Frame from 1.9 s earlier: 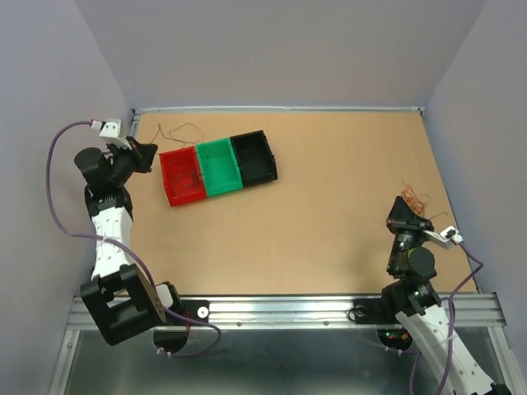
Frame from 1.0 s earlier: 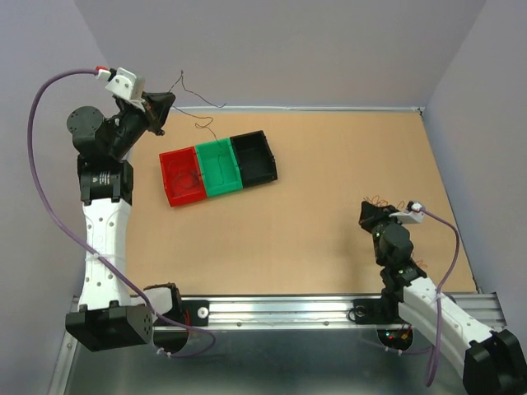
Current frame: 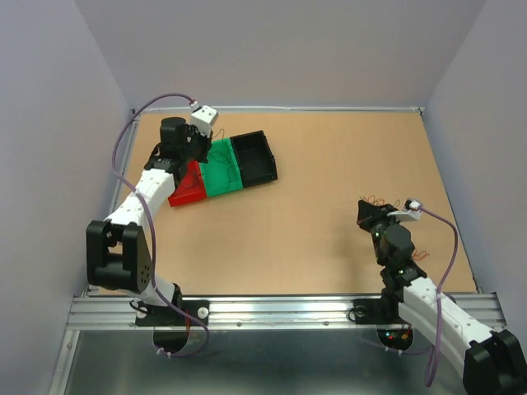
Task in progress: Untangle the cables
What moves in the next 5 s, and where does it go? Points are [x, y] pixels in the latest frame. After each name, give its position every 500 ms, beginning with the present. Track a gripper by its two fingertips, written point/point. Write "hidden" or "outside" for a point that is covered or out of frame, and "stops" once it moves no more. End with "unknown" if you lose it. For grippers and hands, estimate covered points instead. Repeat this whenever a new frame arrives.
thin dark cable: [219, 156] [220, 169] [220, 171] [216, 171] stops
thin black cable: hidden hidden [397, 230] [395, 229] [389, 225] [347, 215] [331, 213] [322, 214] [312, 216] [310, 216] [316, 217]
thin grey cable: hidden hidden hidden hidden [356, 211] [315, 218] [305, 228] [303, 230] [298, 230] stops
orange cable tangle: [395, 226] [394, 226] [391, 222] [388, 220] [381, 220] [342, 214] [321, 216] [315, 218] [304, 222] stops
robot's left gripper: [210, 145]/[210, 145] [212, 162]/[212, 162] [211, 162]/[211, 162] [205, 165]/[214, 169] [199, 150]/[214, 156] [234, 167]/[247, 182] [270, 194]/[277, 213] [277, 202]/[283, 220] [268, 188]/[277, 205] [282, 181]/[290, 200] [298, 192]/[305, 208]
robot's right gripper: [361, 200]/[361, 200] [358, 201]/[358, 201] [354, 203]/[354, 203] [351, 204]/[351, 204] [340, 212]/[340, 212] [288, 232]/[296, 222] [309, 215]/[324, 213] [320, 218]/[326, 218] [299, 216]/[299, 216] [309, 206]/[320, 205] [332, 200]/[349, 204]

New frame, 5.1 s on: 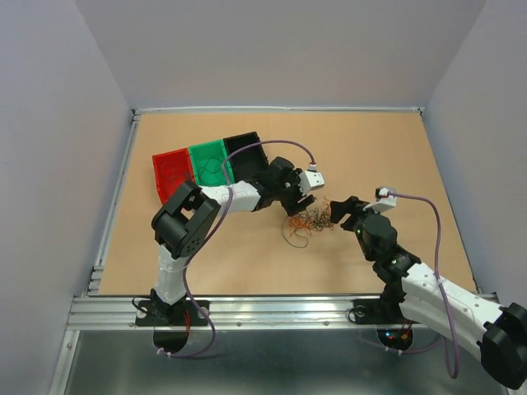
thin black cable: [317, 217] [317, 217] [312, 213] [313, 193] [305, 159] [293, 147] [285, 146] [291, 151] [278, 138] [269, 126] [252, 127]
thin grey cable: [296, 230] [296, 230] [296, 230] [295, 225] [300, 218] [294, 213] [283, 205] [288, 211] [288, 215] [306, 215] [329, 216]
orange cable tangle: [306, 221] [306, 221] [304, 220] [300, 214] [307, 199] [296, 191] [278, 182] [287, 193] [292, 202] [317, 202] [341, 205]
robot's left gripper: [300, 193]/[306, 209] [310, 198]/[312, 202] [312, 189]/[312, 189] [323, 162]/[323, 162] [302, 79]/[302, 79] [294, 72]/[294, 72] [301, 82]/[301, 82] [303, 84]/[303, 84] [261, 49]/[261, 49] [198, 31]/[198, 31] [147, 39]/[147, 39]
robot's right gripper: [332, 201]/[349, 205] [332, 203]/[348, 206] [324, 205]/[340, 207] [306, 211]/[323, 210] [314, 202]/[320, 202] [315, 199]/[336, 199] [294, 201]/[314, 190] [278, 187]/[289, 180] [293, 191]/[293, 191] [330, 197]/[330, 197] [352, 193]/[352, 193]

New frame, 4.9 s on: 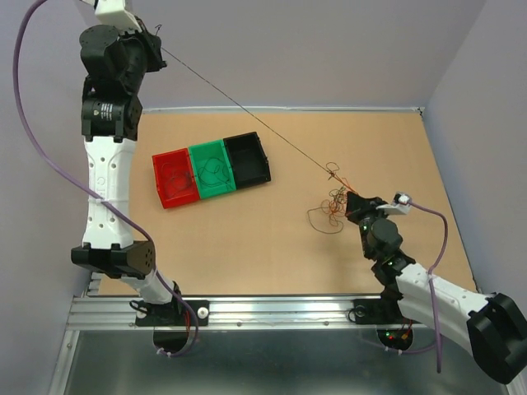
thin black cable: [263, 128] [204, 123] [211, 149] [198, 169] [209, 148] [215, 149] [218, 141] [220, 123] [234, 117] [239, 131] [243, 142]
orange cable tangle: [338, 202] [352, 214] [353, 219] stops
robot's left gripper: [155, 37]/[155, 37] [113, 46]/[113, 46] [165, 47]/[165, 47] [181, 50]/[181, 50] [180, 50]/[180, 50] [185, 51]/[185, 51] [186, 53]/[186, 53] [198, 77]/[198, 77] [223, 100]/[223, 100] [234, 119]/[234, 119] [230, 127]/[230, 127]
robot's right gripper: [351, 193]/[351, 193] [369, 206]/[372, 209] [342, 200]/[365, 206] [275, 200]/[288, 181] [230, 194]/[241, 173] [215, 182]/[225, 168] [220, 169]/[220, 169] [222, 124]/[222, 124] [233, 112]/[233, 112] [242, 126]/[242, 126] [253, 138]/[253, 138]

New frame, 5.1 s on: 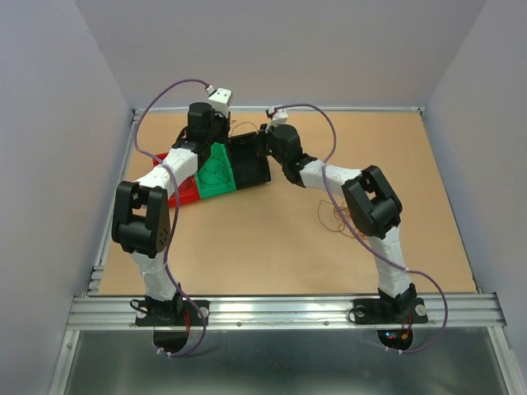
thin black cable: [244, 144] [245, 155] [246, 154] [246, 152] [246, 156] [244, 158] [246, 158] [246, 158] hidden hidden [246, 158]
robot's left gripper: [229, 127]/[229, 127] [230, 138]/[230, 138] [232, 136]/[232, 136] [233, 136]/[233, 136] [234, 147]/[234, 147] [229, 146]/[238, 149] [216, 126]/[226, 128] [215, 131]/[226, 133] [229, 136]/[243, 143] [293, 174]/[303, 191] [304, 198]/[313, 212]
robot's right gripper: [253, 138]/[253, 138] [247, 157]/[247, 157] [247, 156]/[257, 153] [251, 156]/[260, 154] [244, 153]/[244, 153] [246, 161]/[246, 161] [238, 158]/[251, 156] [239, 142]/[258, 140] [279, 161]/[300, 159] [325, 205]/[346, 208] [334, 215]/[340, 216]

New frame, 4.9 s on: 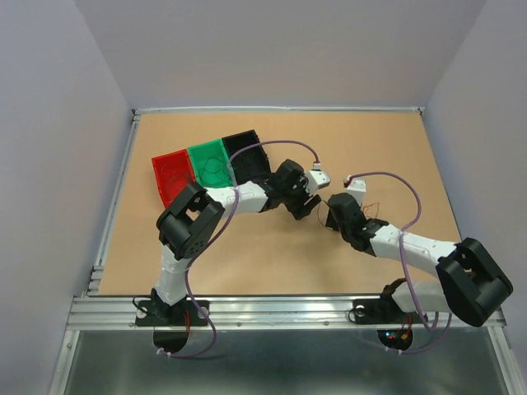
thin grey cable: [337, 219] [337, 219] [339, 217] [339, 217] [339, 217] [338, 216] [331, 200] [304, 163] [247, 115] [235, 124] [207, 152]
orange cable tangle: [354, 221] [354, 221] [354, 221] [354, 221] [354, 221] [354, 221] [353, 217] [336, 206] [301, 194] [304, 200] [306, 202]
robot's left gripper: [302, 199]/[311, 214] [308, 193]/[317, 206] [318, 202]/[325, 213] [310, 198]/[319, 208] [319, 193]/[328, 206] [330, 206]/[334, 212] [327, 197]/[327, 197] [303, 149]/[303, 149] [236, 96]/[236, 96] [218, 93]/[218, 93] [204, 129]/[204, 129]
robot's right gripper: [331, 214]/[342, 215] [338, 211]/[338, 211] [342, 206]/[342, 206] [343, 207]/[343, 207] [343, 208]/[343, 208] [343, 208]/[343, 208] [348, 208]/[348, 208] [351, 208]/[351, 208] [353, 209]/[353, 209] [360, 206]/[363, 207] [345, 203]/[369, 212]

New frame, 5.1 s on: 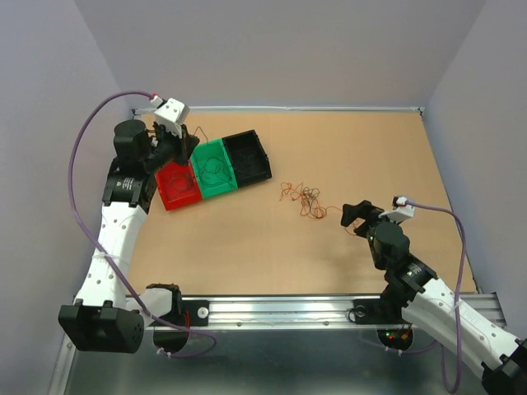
thin grey cable: [200, 158] [180, 164] [176, 167] [175, 174] [175, 175] [175, 175] hidden [175, 175] stops
robot's left gripper: [198, 138]/[198, 138] [163, 142]/[163, 142] [156, 145]/[156, 145] [160, 158]/[160, 158] [163, 161]/[177, 165] [191, 136]/[213, 147] [232, 128]/[252, 142] [279, 141]/[295, 157] [302, 161]/[313, 177] [312, 178]/[317, 193] [314, 194]/[314, 194]
robot's right gripper: [345, 204]/[368, 213] [343, 206]/[367, 213] [342, 206]/[366, 213] [342, 206]/[365, 213] [335, 213]/[359, 219] [311, 195]/[329, 195] [306, 191]/[314, 190] [310, 187]/[317, 187] [342, 196]/[353, 199] [345, 201]/[357, 206] [343, 201]/[356, 205]

